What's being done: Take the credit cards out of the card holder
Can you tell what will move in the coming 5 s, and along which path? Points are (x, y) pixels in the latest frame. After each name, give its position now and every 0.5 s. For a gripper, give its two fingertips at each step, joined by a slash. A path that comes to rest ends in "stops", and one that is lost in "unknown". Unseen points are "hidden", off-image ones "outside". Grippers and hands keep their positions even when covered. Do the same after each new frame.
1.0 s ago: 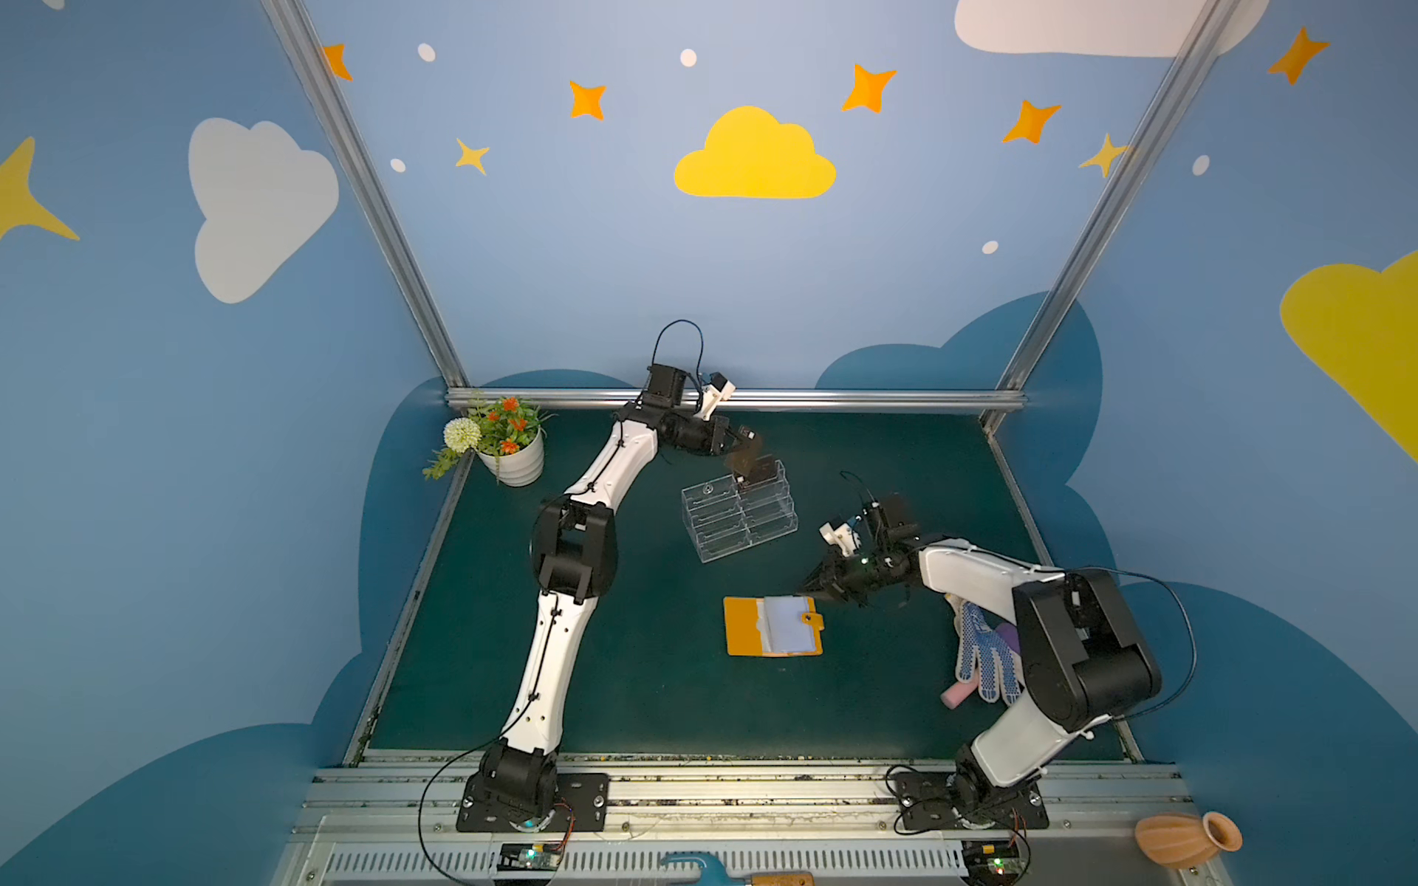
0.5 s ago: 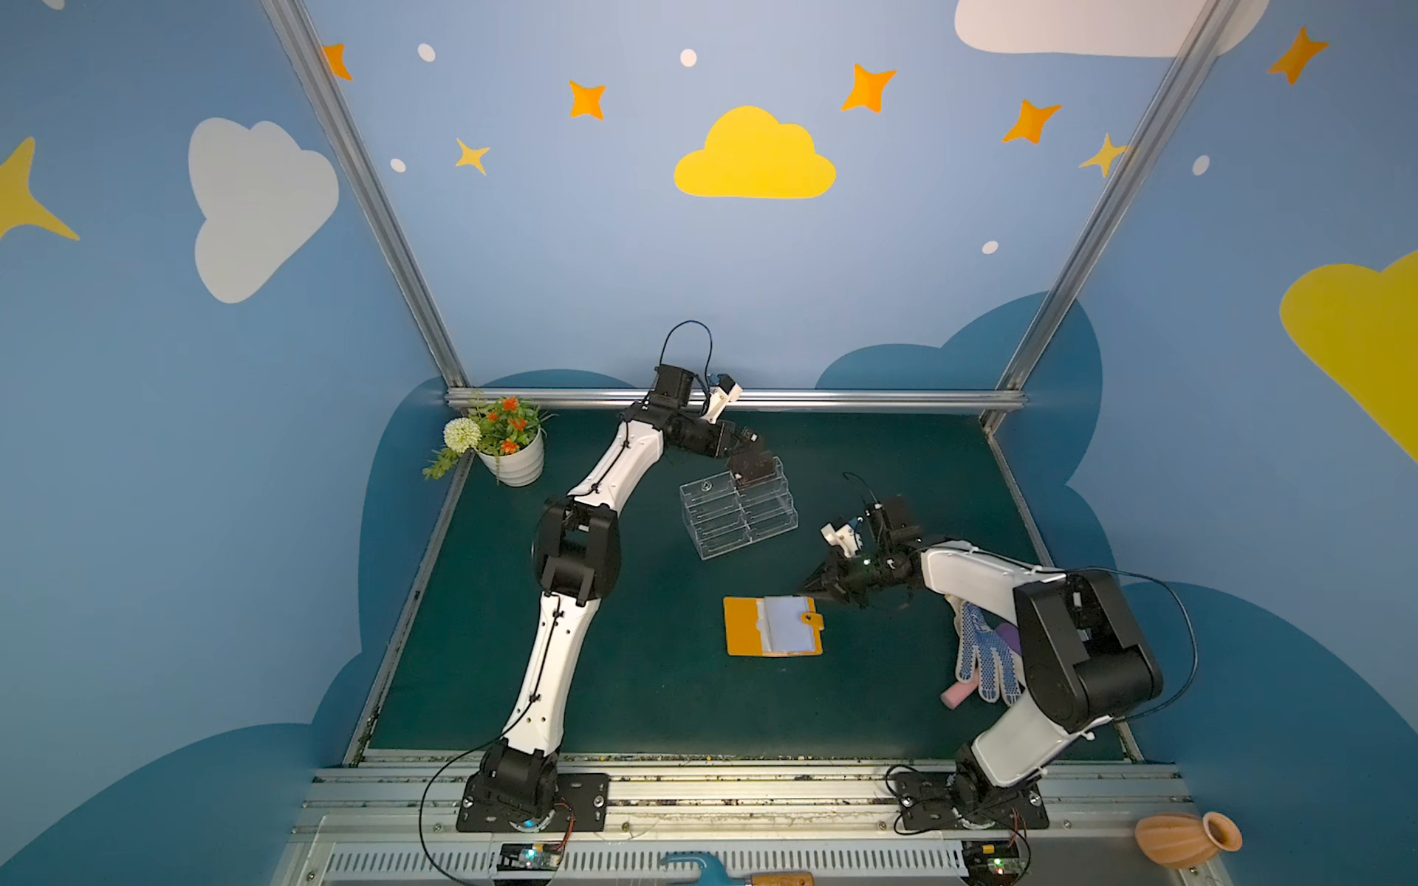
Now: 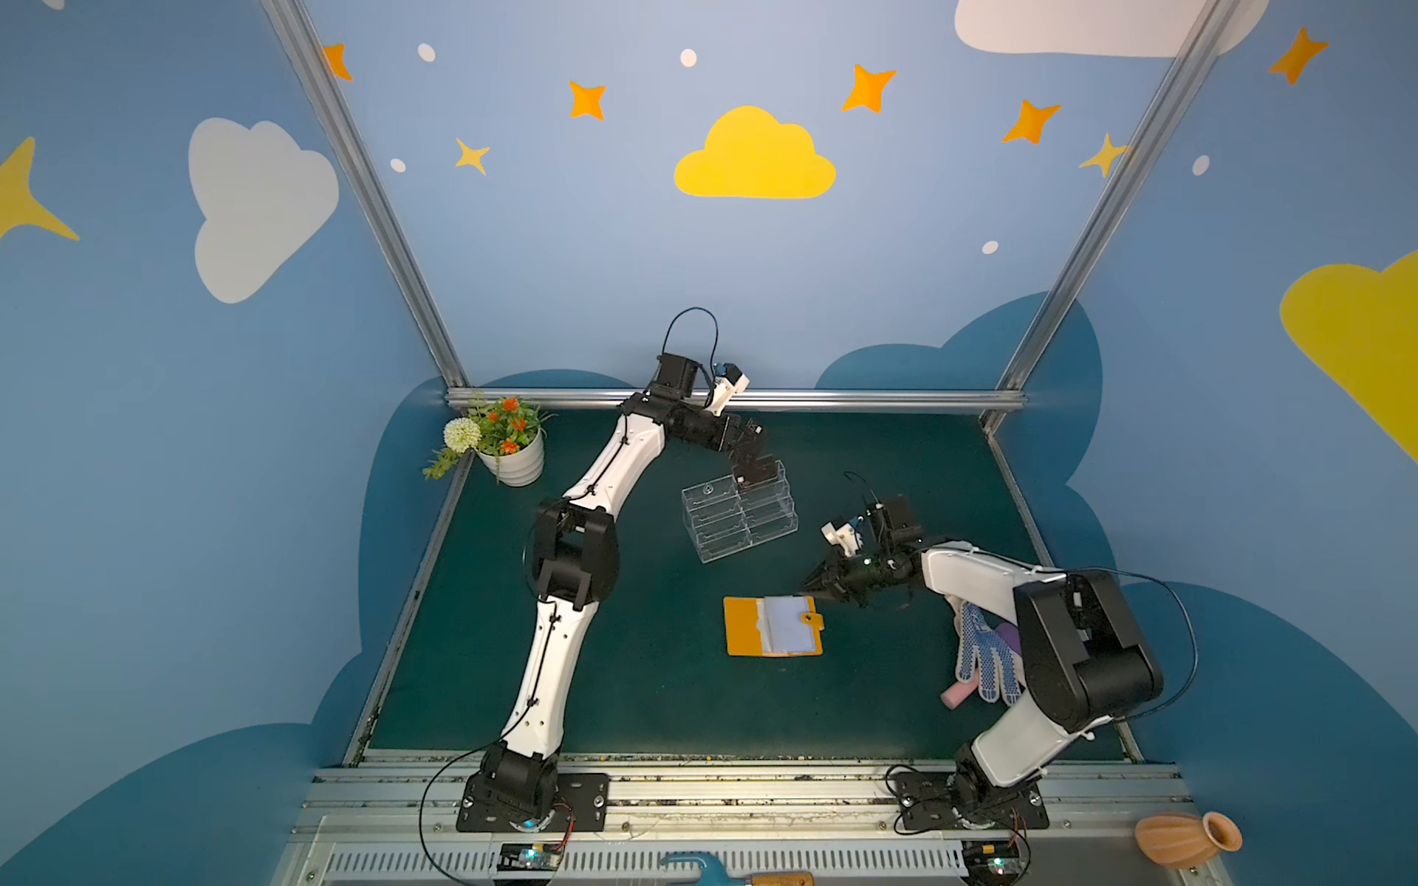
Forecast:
right gripper: (800, 587)/(806, 594) (800, 587)/(806, 594) (800, 587)/(806, 594) (800, 587)/(806, 594) (800, 587)/(806, 594) (802, 587)/(808, 594) (800, 573)/(807, 579) (798, 550)/(805, 555) stops

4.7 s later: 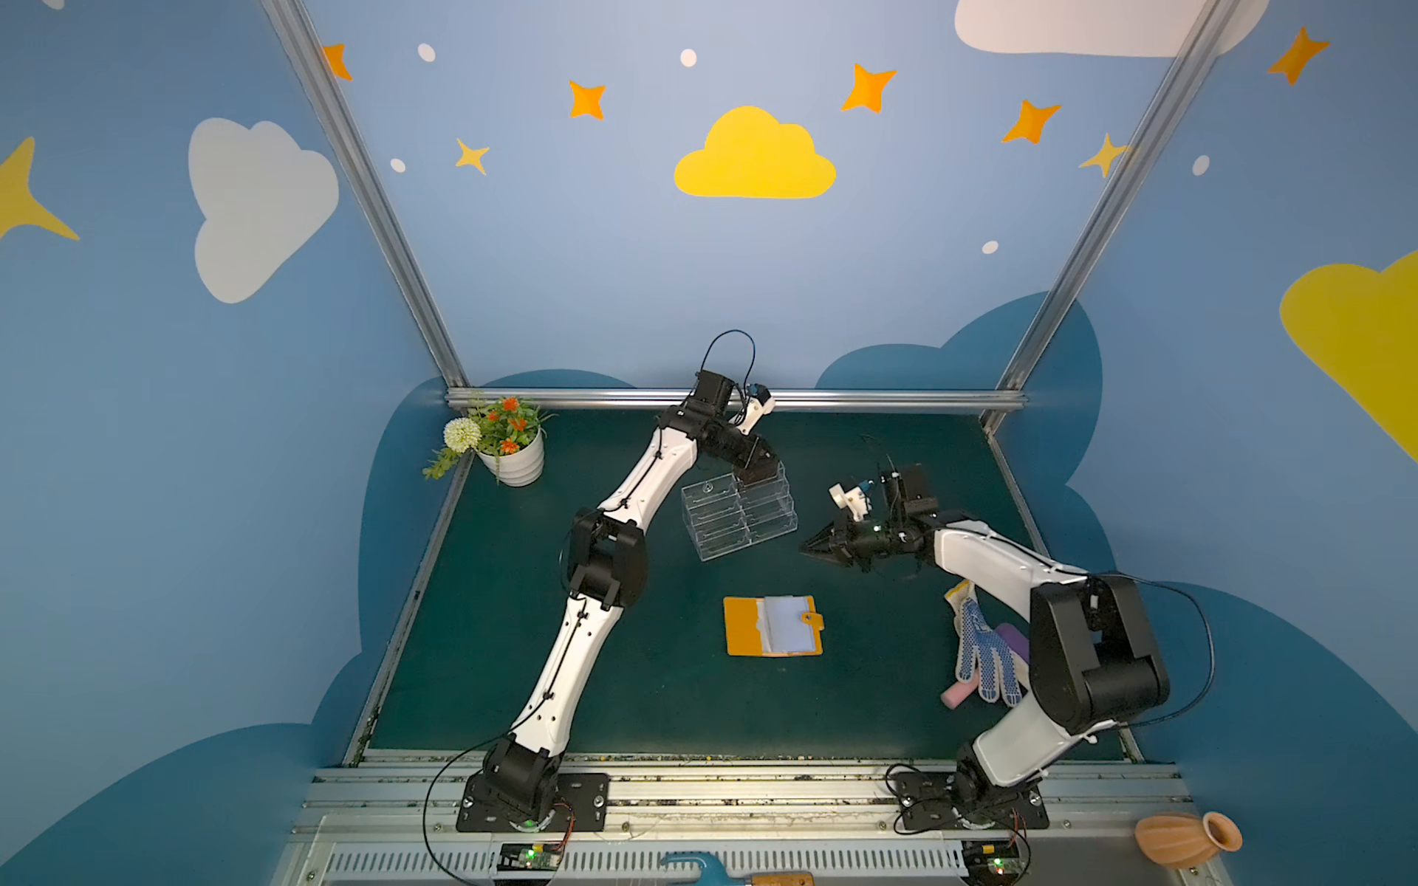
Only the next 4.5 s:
left gripper: (780, 459)/(769, 470) (774, 450)/(763, 461) (759, 446)/(748, 457) (730, 447)/(719, 460) (701, 449)/(690, 462) (684, 461)/(674, 475) (676, 481)/(667, 494) (644, 480)/(643, 499) (576, 485)/(594, 518) (569, 543)/(581, 569)
right gripper: (798, 545)/(804, 552) (798, 546)/(804, 553) (798, 533)/(805, 540) (799, 498)/(805, 505) (800, 464)/(806, 470) (787, 450)/(793, 457) (764, 452)/(771, 459) (828, 463)/(830, 474) (948, 485)/(937, 507) (930, 547)/(924, 574)

